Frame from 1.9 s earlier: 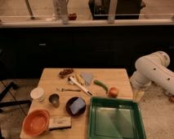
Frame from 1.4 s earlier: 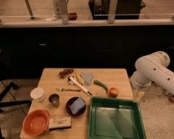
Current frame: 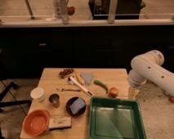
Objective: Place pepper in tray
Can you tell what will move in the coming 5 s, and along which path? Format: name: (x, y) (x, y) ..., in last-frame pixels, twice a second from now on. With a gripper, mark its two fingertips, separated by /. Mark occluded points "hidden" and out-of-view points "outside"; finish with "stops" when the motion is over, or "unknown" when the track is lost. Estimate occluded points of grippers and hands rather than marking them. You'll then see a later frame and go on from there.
robot's right gripper: (130, 98)/(127, 79) (124, 95)/(123, 77) (123, 95)/(123, 77) (116, 91)/(122, 75) (111, 90)/(119, 75) (111, 90)/(119, 75) (106, 88)/(117, 77) (101, 88)/(111, 78) (100, 90)/(109, 79) (98, 89)/(107, 79) (98, 89)/(106, 79)

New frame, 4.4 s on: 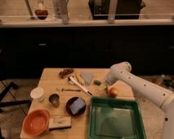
green chili pepper: (101, 85) (101, 85) (101, 85) (101, 85) (101, 85) (102, 85) (102, 85) (103, 85) (103, 84) (102, 79) (101, 81)
robot's right gripper: (98, 89)/(107, 79) (98, 89)/(107, 79) (98, 88)/(107, 79) (98, 88)/(108, 79) (99, 89)/(108, 81) (100, 88)/(107, 82) (104, 85)/(105, 84) (104, 85)/(105, 85) (104, 84)/(105, 84) (104, 78)/(105, 77) (102, 80)/(102, 79)

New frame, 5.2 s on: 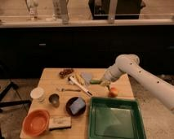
green chili pepper: (101, 83) (100, 90) (100, 93) (99, 96) (99, 100) (99, 105) (102, 110) (104, 114) stops
robot's right gripper: (101, 82)/(101, 81) (100, 88)/(100, 87) (100, 93)/(100, 92) (100, 93)/(100, 92) (98, 96)/(97, 95) (98, 103)/(98, 102) (102, 109)/(101, 108) (104, 112)/(103, 112) (106, 114)/(105, 112) stops

